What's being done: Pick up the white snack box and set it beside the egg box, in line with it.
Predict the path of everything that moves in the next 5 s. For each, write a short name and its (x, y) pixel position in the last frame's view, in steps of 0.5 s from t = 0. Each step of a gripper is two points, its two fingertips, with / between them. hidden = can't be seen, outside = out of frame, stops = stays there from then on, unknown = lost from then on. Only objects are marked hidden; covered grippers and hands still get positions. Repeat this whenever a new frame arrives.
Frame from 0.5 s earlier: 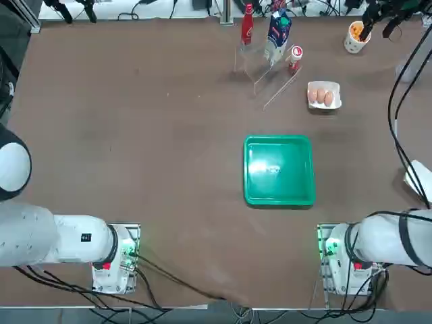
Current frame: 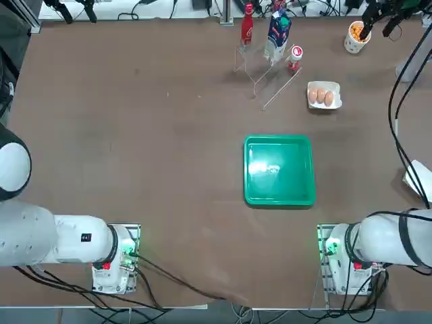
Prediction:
white snack box: (421, 180) (421, 180) (421, 180) (421, 180) (421, 180) (421, 180) (421, 180) (423, 182) (427, 177) (431, 138) (408, 101)
right gripper: (362, 38)/(385, 36) outside outside outside outside (407, 166)/(427, 179) (402, 173)/(419, 182) (406, 177)/(413, 180) (411, 170)/(415, 172) (415, 131)/(420, 132) (390, 97)/(396, 97)

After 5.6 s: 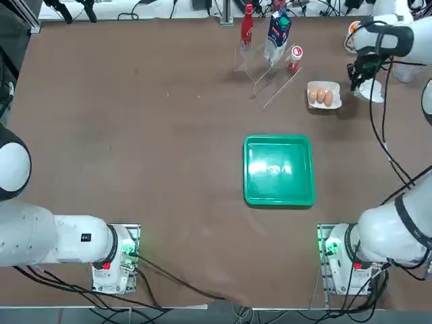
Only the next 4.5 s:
white snack box: (369, 90) (368, 93) (367, 96) stops
right gripper: (352, 90)/(357, 89) (352, 94)/(356, 93) (351, 97)/(355, 96) (350, 101)/(354, 100) (349, 102)/(355, 100) (343, 99)/(361, 97) (360, 74)/(381, 72) (364, 31)/(388, 34) (360, 26)/(384, 28) (353, 34)/(376, 33)

